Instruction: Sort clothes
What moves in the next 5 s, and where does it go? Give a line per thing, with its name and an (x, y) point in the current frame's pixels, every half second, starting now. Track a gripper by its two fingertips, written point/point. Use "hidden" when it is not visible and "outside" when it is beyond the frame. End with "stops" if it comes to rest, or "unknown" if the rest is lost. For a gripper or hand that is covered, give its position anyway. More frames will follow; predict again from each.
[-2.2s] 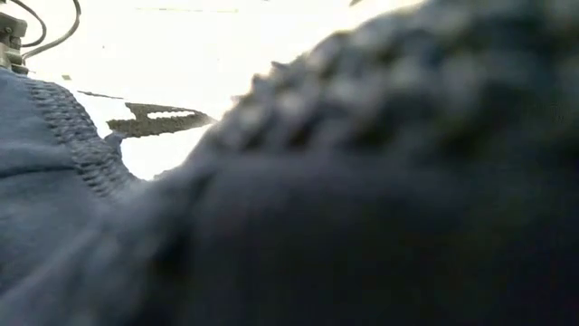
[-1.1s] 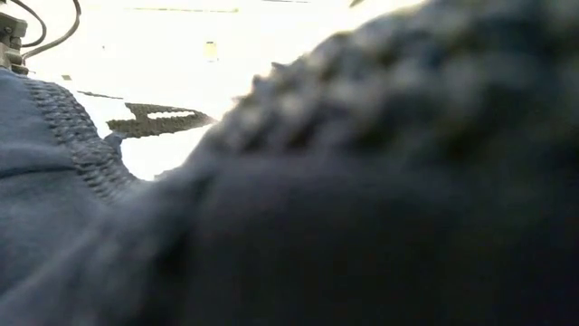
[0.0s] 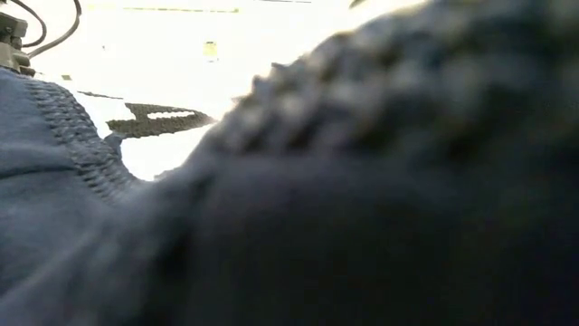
black underwear with white waistband: hidden hidden hidden hidden hidden hidden (38, 62) (79, 56) (112, 50) (130, 44) (149, 38)

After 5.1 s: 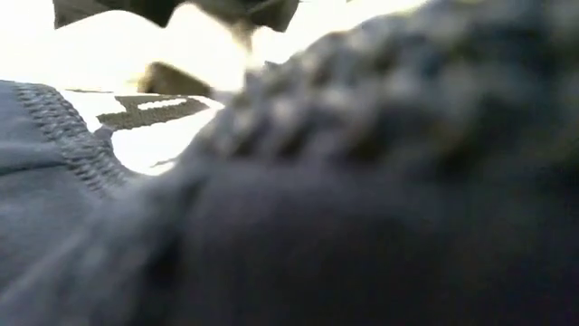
black underwear with white waistband: (176, 29) (249, 33) (249, 38) (247, 26) (246, 14) (241, 5) (234, 22) hidden hidden hidden hidden
left gripper: outside outside outside outside outside outside outside outside (215, 80)/(233, 78) (217, 76)/(235, 74) (234, 67)/(244, 64)

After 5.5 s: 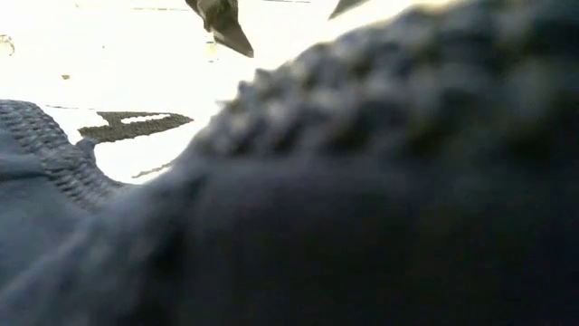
white garment: hidden hidden hidden hidden hidden hidden (101, 89) (106, 89) (136, 73) (181, 60) (226, 47)
left gripper: (251, 57)/(253, 53) outside outside outside (100, 37)/(113, 32) (88, 76)/(116, 70) (73, 102)/(118, 81) (81, 102)/(119, 86) (167, 59)/(179, 50) outside outside

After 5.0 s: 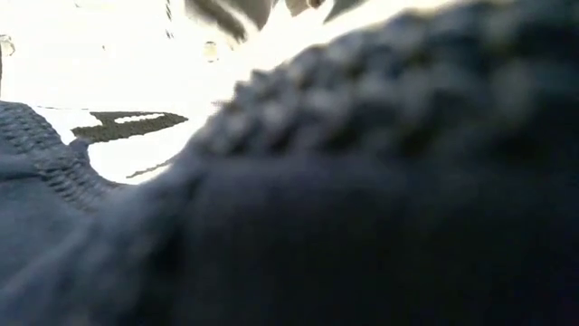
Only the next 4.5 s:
white garment: (226, 47) (241, 44) (254, 41) (260, 40) (266, 38) (264, 29) (260, 18) (251, 28) hidden hidden
left gripper: outside outside outside outside outside outside outside (76, 52)/(112, 59) (65, 47)/(103, 52) (62, 46)/(101, 52)

